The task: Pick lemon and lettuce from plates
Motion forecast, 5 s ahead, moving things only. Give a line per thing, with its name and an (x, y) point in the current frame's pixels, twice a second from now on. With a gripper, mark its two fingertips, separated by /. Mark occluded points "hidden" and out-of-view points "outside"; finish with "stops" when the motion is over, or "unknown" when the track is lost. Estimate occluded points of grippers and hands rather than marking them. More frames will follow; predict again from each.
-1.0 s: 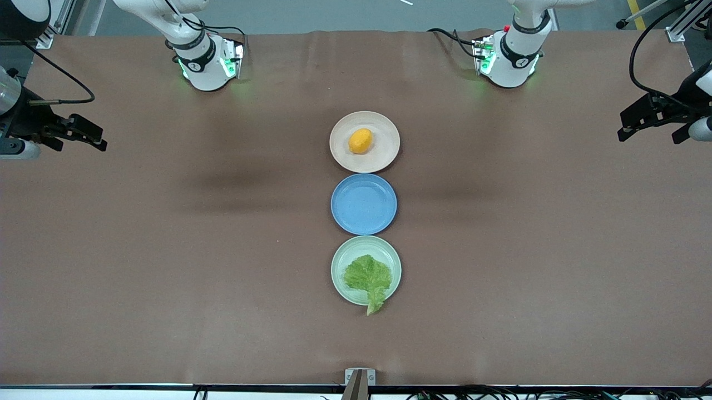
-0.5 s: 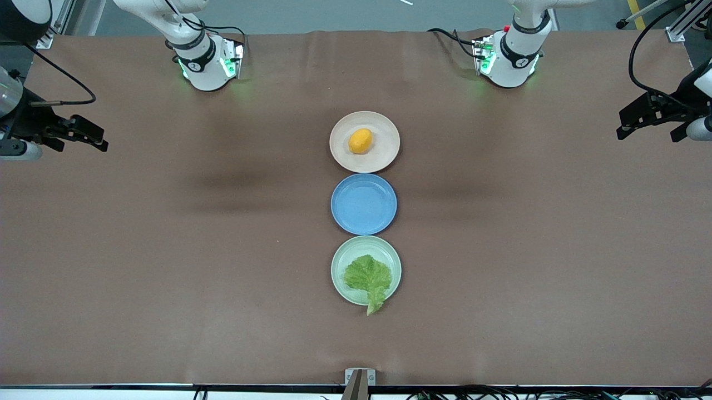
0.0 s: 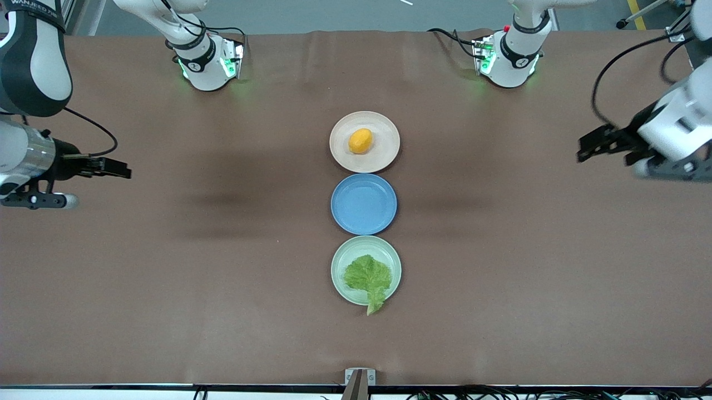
yellow lemon: (360, 141) (360, 141) (360, 141) (360, 141) (360, 141) (360, 141) (360, 141) (332, 152) (228, 197) (184, 219) (170, 225)
green lettuce leaf: (368, 280) (368, 280) (368, 280) (368, 280) (368, 280) (368, 280) (368, 280) (366, 283) (365, 287) (370, 286) (409, 255)
robot's left gripper: (581, 158)/(625, 161) (462, 226)/(498, 220) (392, 272)/(418, 257) (372, 285)/(387, 265) (372, 284)/(384, 262) (371, 280)/(383, 259) (373, 278)/(381, 263) (375, 273)/(378, 269) (374, 273)/(374, 273) (372, 275)/(372, 274) (410, 250)/(410, 250)
robot's right gripper: (93, 173)/(128, 174) (191, 141)/(224, 152) (308, 127)/(335, 140) (337, 138)/(361, 151) (344, 140)/(367, 152) (348, 140)/(369, 152) (351, 142)/(367, 151) (324, 153)/(343, 162) (216, 202)/(237, 207) (174, 224)/(195, 227) (160, 230)/(180, 232)

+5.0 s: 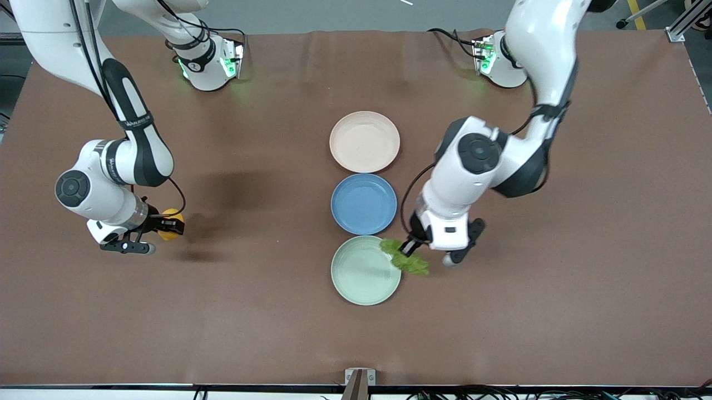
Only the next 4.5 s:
green lettuce leaf: (405, 257) (462, 237) (510, 221) (517, 217) stops
robot's left gripper: (405, 253)/(405, 253) (482, 222)/(483, 222) (519, 214)/(519, 214) (520, 206)/(521, 206) (516, 205)/(530, 203) (534, 184)/(568, 182) (577, 159)/(617, 157) (607, 154)/(653, 152) (613, 144)/(661, 145) (616, 143)/(664, 144)
robot's right gripper: (160, 230)/(180, 231) (164, 237)/(184, 238) (163, 238)/(183, 239) (156, 242)/(185, 242) (128, 229)/(161, 228) (73, 202)/(112, 201) (59, 202)/(99, 201) (62, 189)/(102, 187) (62, 160)/(104, 157) (61, 143)/(103, 139)

